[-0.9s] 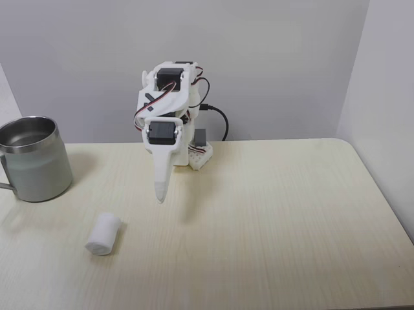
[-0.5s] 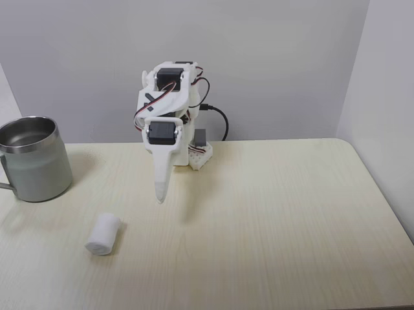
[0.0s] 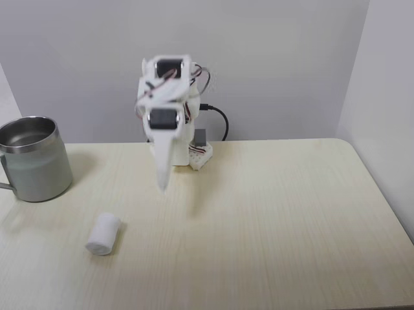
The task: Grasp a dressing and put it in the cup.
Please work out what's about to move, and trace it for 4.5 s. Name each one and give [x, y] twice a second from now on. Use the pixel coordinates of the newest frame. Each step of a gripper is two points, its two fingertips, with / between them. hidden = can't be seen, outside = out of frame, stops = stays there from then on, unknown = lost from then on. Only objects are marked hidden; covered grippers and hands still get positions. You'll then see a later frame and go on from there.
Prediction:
white gauze roll: [103, 234] [103, 234] [103, 234] [103, 236] [98, 228] [76, 168] [55, 108] hidden hidden hidden
white robot gripper: [162, 192]/[163, 188] [140, 146]/[132, 142] [141, 201]/[115, 189] [135, 239]/[103, 223] [116, 238]/[96, 224] [88, 181]/[79, 170] [59, 123]/[62, 117] [40, 121]/[48, 112] [23, 134]/[35, 119] [14, 141]/[27, 123]

